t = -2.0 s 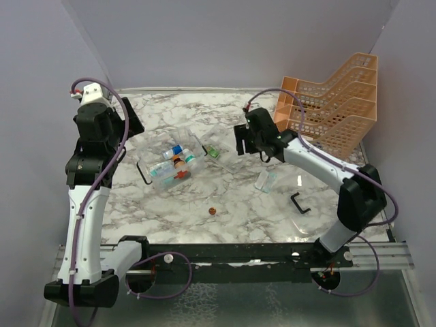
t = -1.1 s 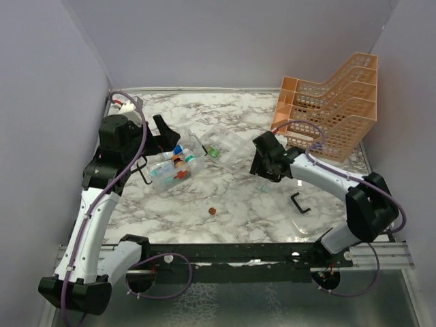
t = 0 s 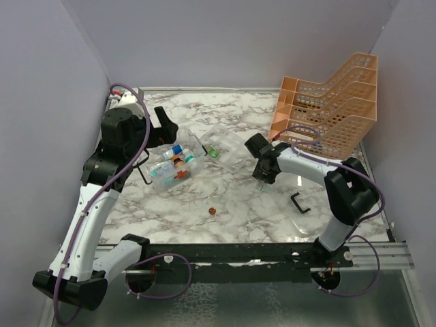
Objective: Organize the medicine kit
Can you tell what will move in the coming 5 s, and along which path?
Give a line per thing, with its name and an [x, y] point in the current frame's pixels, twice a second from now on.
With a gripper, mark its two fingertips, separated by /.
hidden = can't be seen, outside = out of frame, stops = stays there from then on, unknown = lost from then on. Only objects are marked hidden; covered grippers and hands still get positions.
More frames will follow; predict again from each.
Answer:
white sachet: [262, 180] hidden hidden hidden [237, 159] stops
teal sachet: [270, 183] [270, 183] [270, 183] [270, 183] [270, 183] [270, 183] [270, 183] [270, 183] [270, 183] [270, 183] [258, 178]
robot's right gripper: [259, 178]/[265, 181] [256, 178]/[265, 182] [257, 178]/[259, 179] [242, 159]/[243, 160] [237, 158]/[238, 159] [237, 157]/[241, 159] [241, 153]/[245, 155] [266, 164]/[272, 167] [271, 175]/[276, 177] [268, 180]/[271, 181] [259, 174]/[260, 174]

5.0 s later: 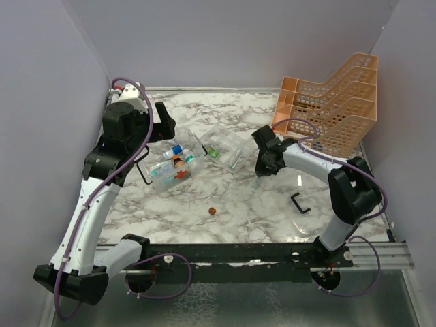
teal sachet: [258, 178] [241, 165] [234, 160] stops
robot's left gripper: [148, 123]/[174, 121] [149, 125]/[175, 123] [149, 127]/[175, 125] [150, 127]/[175, 125] [150, 127]/[175, 125] [150, 127]/[176, 125] [150, 127]/[176, 125] [150, 127]/[175, 125] [142, 124]/[169, 120] [121, 121]/[150, 113] [120, 121]/[149, 113]
robot's right gripper: [259, 174]/[260, 174] [237, 150]/[238, 151] [237, 154]/[238, 154] [236, 154]/[239, 155] [234, 150]/[241, 152] [233, 156]/[235, 157] [232, 158]/[237, 159] [226, 171]/[233, 170] [214, 209]/[224, 201] [208, 213]/[215, 206] [210, 212]/[216, 206]

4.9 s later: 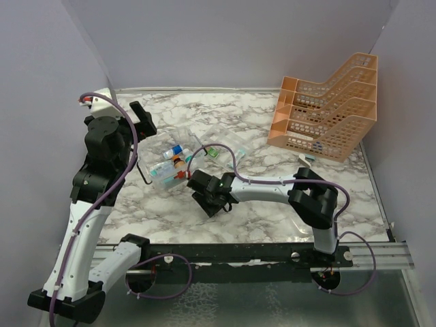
robot's left gripper: [120, 121]/[148, 113] [121, 121]/[149, 113] [122, 121]/[150, 113] [132, 124]/[159, 117] [139, 124]/[165, 118] [140, 124]/[165, 118] [140, 125]/[166, 118] [140, 125]/[166, 118] [142, 128]/[167, 121] [141, 143]/[164, 133] [136, 158]/[157, 146]
robot's right gripper: [209, 212]/[216, 206] [211, 210]/[215, 206] [213, 187]/[218, 184] [240, 153]/[246, 153] [234, 139]/[239, 140] [235, 138]/[240, 138] [236, 138]/[241, 138] [234, 139]/[242, 139] [234, 143]/[241, 142] [224, 150]/[232, 148] [219, 149]/[226, 145]

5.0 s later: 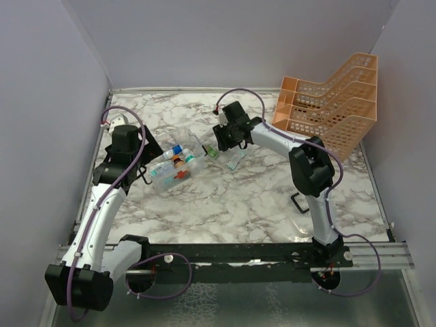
white sachet: [235, 159] [234, 160] [234, 160] [237, 165] [242, 164] [246, 162] [251, 161] [248, 156] [237, 158] [220, 168] [217, 171]
teal sachet: [236, 160] [235, 160] [234, 161] [237, 166] [242, 164] [247, 162] [251, 161] [249, 156] [238, 158] [221, 168] [218, 172]
clear divided tray: [226, 148] [225, 148] [224, 148] [230, 151] [235, 149] [241, 146] [247, 144] [240, 140] [221, 143] [201, 160] [200, 166]
small green carton: [211, 151] [211, 151] [211, 151] [215, 151] [221, 147] [226, 142] [231, 138] [224, 138] [207, 148] [191, 168] [190, 175]
clear first-aid box with medicines: [172, 160] [172, 160] [172, 160] [172, 160] [176, 162] [180, 163] [185, 165] [198, 171] stops
robot's left gripper: [136, 158]/[157, 146] [136, 163]/[155, 151] [138, 165]/[158, 154] [137, 163]/[155, 155] [141, 161]/[149, 158] [143, 159]/[148, 158] [154, 157]/[158, 157] [165, 160]/[176, 160] [140, 140]/[155, 137] [130, 127]/[147, 121] [136, 134]/[153, 127]
robot's right gripper: [219, 149]/[226, 145] [222, 151]/[227, 148] [223, 151]/[226, 148] [229, 153]/[233, 151] [235, 155]/[239, 154] [240, 151]/[245, 150] [246, 143]/[250, 142] [241, 141]/[245, 139] [221, 144]/[224, 140] [200, 163]/[202, 158] [198, 165]/[198, 161]

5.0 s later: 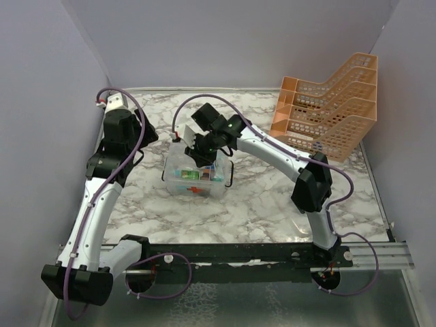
robot's left gripper: [136, 134]/[152, 127] [137, 139]/[154, 132] [143, 145]/[160, 138] [145, 148]/[161, 141] [147, 151]/[163, 144] [147, 148]/[164, 143] [152, 142]/[168, 138] [153, 141]/[169, 137] [153, 141]/[169, 137] [154, 136]/[171, 132] [177, 132]/[191, 133]
robot's right gripper: [198, 165]/[198, 161] [197, 167]/[198, 163] [197, 168]/[198, 163] [197, 169]/[198, 163] [198, 159]/[201, 149] [252, 139]/[263, 134] [279, 178]/[295, 179] [272, 195]/[296, 196] [273, 194]/[292, 196] [258, 171]/[277, 175] [272, 187]/[295, 192]

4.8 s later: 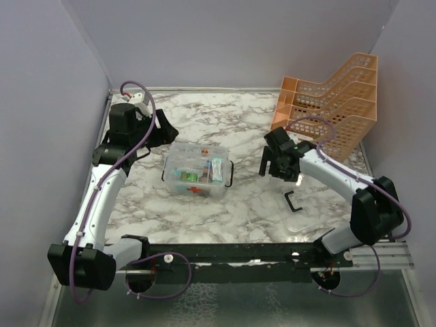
clear lid with black handle: [295, 201] [295, 201] [295, 201] [292, 198] [287, 194] [282, 189] [278, 185] [273, 183] [267, 181] [264, 183] [262, 185]
robot's left gripper: [162, 134]/[178, 131] [191, 133]/[205, 136] [197, 131]/[211, 134] [198, 131]/[212, 135] [205, 139]/[218, 142] [201, 136]/[215, 138] [197, 136]/[212, 137] [209, 160]/[222, 160] [227, 181]/[239, 183] [237, 182]/[249, 184] [230, 176]/[243, 178]
robot's right gripper: [264, 174]/[285, 179] [271, 195]/[293, 199] [271, 199]/[292, 200] [272, 197]/[288, 198] [260, 184]/[278, 187] [261, 187]/[278, 188] [262, 185]/[276, 185] [258, 180]/[271, 181] [252, 174]/[265, 178] [254, 170]/[263, 173] [250, 179]/[266, 183]

